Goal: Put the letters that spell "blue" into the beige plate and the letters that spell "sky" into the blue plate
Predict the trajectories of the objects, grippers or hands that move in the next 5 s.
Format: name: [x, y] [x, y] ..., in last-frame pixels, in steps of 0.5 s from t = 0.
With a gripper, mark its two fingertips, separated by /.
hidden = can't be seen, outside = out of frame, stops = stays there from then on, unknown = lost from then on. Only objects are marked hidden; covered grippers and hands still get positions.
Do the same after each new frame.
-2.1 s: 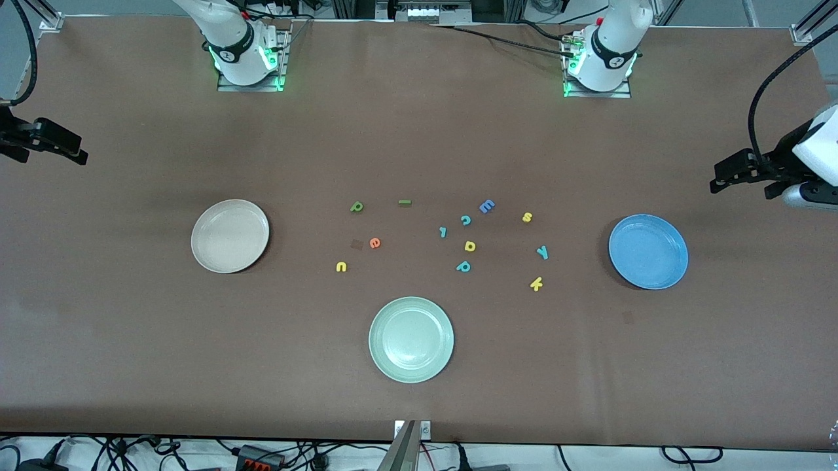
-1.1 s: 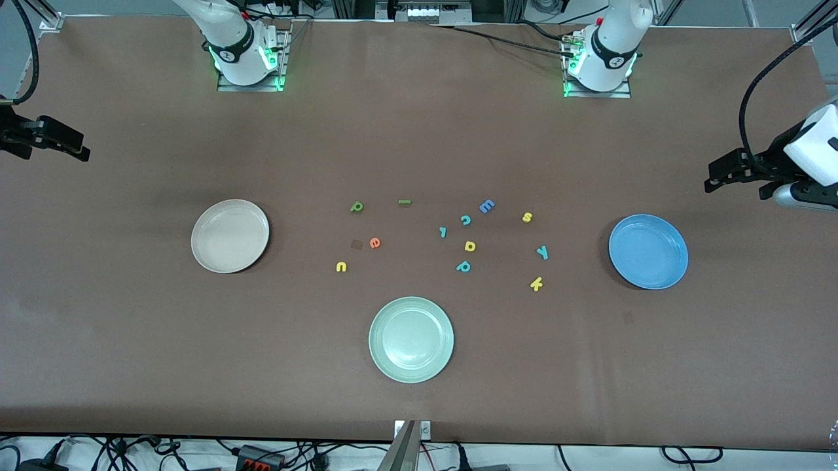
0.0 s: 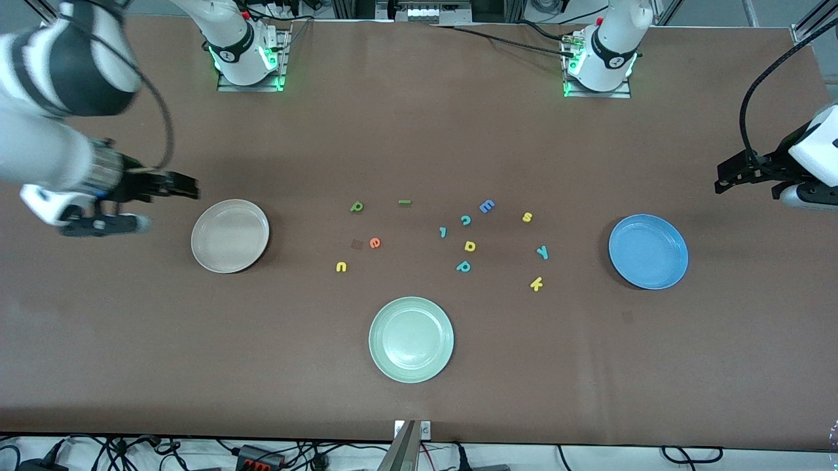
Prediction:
robot's left gripper: [718, 189]/[771, 194] [717, 189]/[770, 194] [682, 185]/[729, 193] [604, 236]/[644, 245] [556, 257]/[592, 271] [543, 269]/[572, 292] [530, 273]/[557, 296] [526, 272]/[548, 291] [528, 276]/[540, 287] [546, 277]/[553, 283] [611, 257]/[620, 262]
robot's right gripper: [151, 197]/[194, 194] [250, 207]/[290, 207] [291, 198]/[328, 198] [318, 197]/[353, 194] [331, 203]/[365, 196] [343, 208]/[372, 200] [348, 211]/[370, 204] [350, 212]/[368, 206] [353, 212]/[365, 208] [311, 216]/[325, 214] [246, 227]/[260, 228]

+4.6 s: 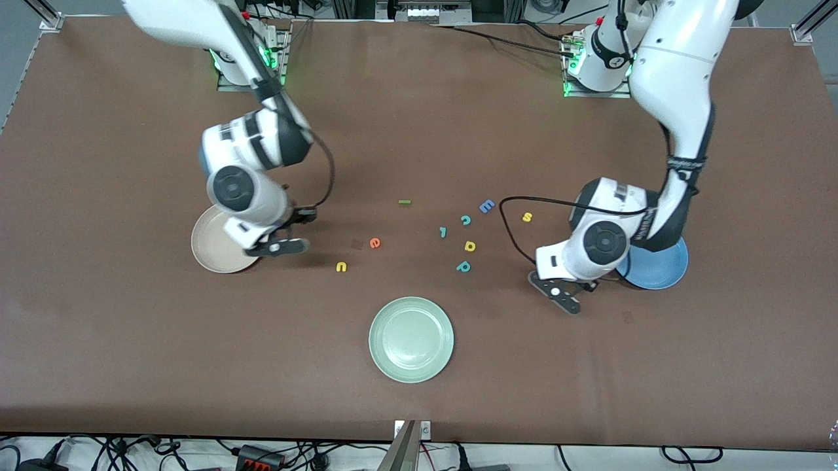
robot's left gripper: [559, 272]/[566, 278] [625, 254]/[634, 259] [636, 247]/[654, 254] [573, 243]/[608, 247] [536, 249]/[570, 244] [537, 252]/[559, 249] [538, 253]/[552, 251] [541, 253]/[548, 252] [554, 251]/[560, 250] [599, 251]/[605, 251] [667, 256]/[674, 257]
robot's right gripper: [287, 222]/[301, 221] [243, 230]/[257, 231] [226, 235]/[247, 237] [265, 237]/[300, 235] [344, 223]/[371, 202] [380, 218]/[397, 191] [397, 216]/[407, 194] [403, 209]/[409, 194] [402, 208]/[407, 197] [403, 205]/[404, 202] [365, 219]/[367, 216]

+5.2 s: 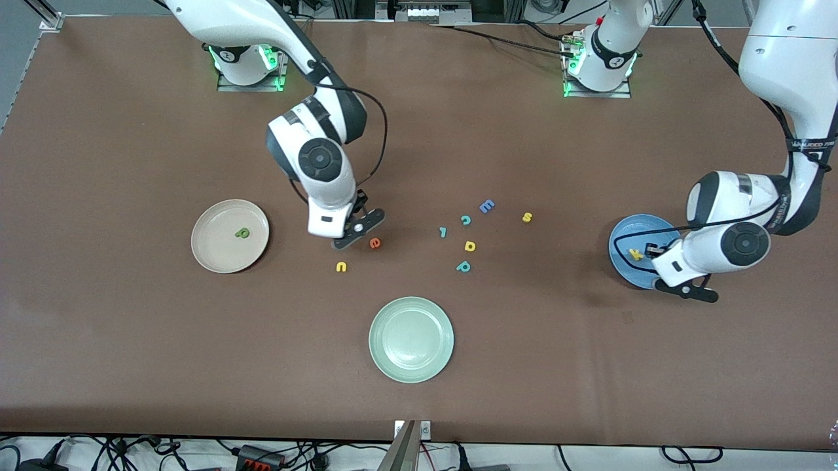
yellow letter s: [526, 217] hidden hidden hidden hidden hidden hidden hidden hidden hidden [636, 239]
robot's left gripper: [656, 256]/[671, 259] [574, 242]/[611, 244] [517, 216]/[553, 219] [520, 208]/[549, 221] [524, 210]/[545, 221] [524, 213]/[538, 220] [529, 219]/[536, 223] [582, 223]/[589, 226] [641, 236]/[649, 240] [641, 233]/[670, 245] [664, 229]/[707, 242]
robot's right gripper: [344, 222]/[347, 220] [274, 228]/[278, 227] [239, 223]/[243, 223] [244, 220]/[248, 220] [237, 233]/[264, 232] [271, 250]/[307, 247] [306, 256]/[341, 258] [321, 260]/[355, 263] [330, 266]/[353, 268] [336, 269]/[346, 270] [335, 271]/[344, 272]

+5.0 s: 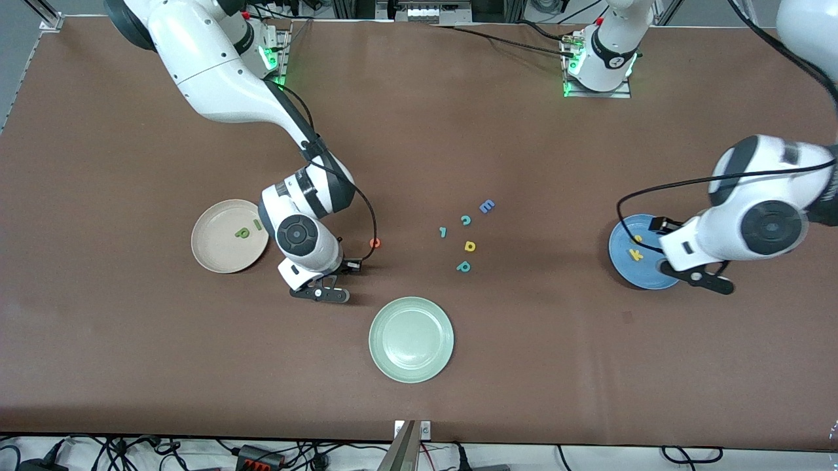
robot's left gripper: [662, 229]/[705, 243] [704, 212]/[757, 222] [713, 206]/[771, 216] [710, 216]/[763, 219] [714, 219]/[766, 219] [701, 195]/[754, 197] stops
robot's right gripper: [335, 271]/[344, 271] [267, 266]/[277, 266] [229, 242]/[239, 242] [221, 239]/[231, 238] [219, 243]/[255, 241] [307, 236]/[342, 235] [347, 238]/[381, 234] [362, 240]/[389, 237] [365, 242]/[382, 240] [365, 243]/[381, 241] [365, 245]/[375, 244]

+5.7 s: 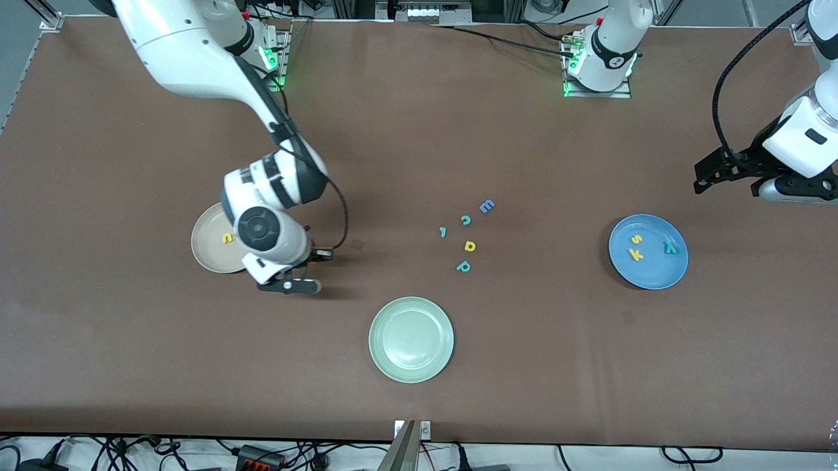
robot's left gripper: [698, 189]/[750, 192] [697, 189]/[750, 191] [696, 189]/[749, 191] [697, 189]/[749, 191] [692, 187]/[745, 190] [686, 178]/[738, 182] [681, 167]/[732, 171] [684, 161]/[735, 164] [703, 159]/[754, 161] [716, 158]/[768, 158] [711, 157]/[764, 159]
robot's right gripper: [304, 257]/[315, 258] [238, 236]/[249, 236] [222, 214]/[233, 214] [223, 217]/[233, 217] [194, 219]/[224, 221] [120, 227]/[164, 234] [48, 234]/[100, 240] outside/[55, 226] outside/[56, 188] [21, 172]/[76, 177] [21, 166]/[76, 171]

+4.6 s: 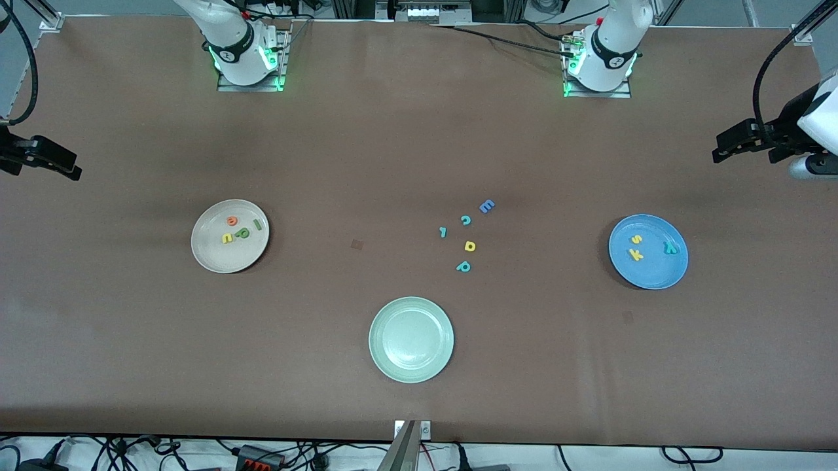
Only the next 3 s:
robot's left gripper: [716, 158]/[768, 158] [709, 157]/[761, 159] [705, 157]/[758, 159] [703, 156]/[755, 160] [694, 154]/[745, 160] stops

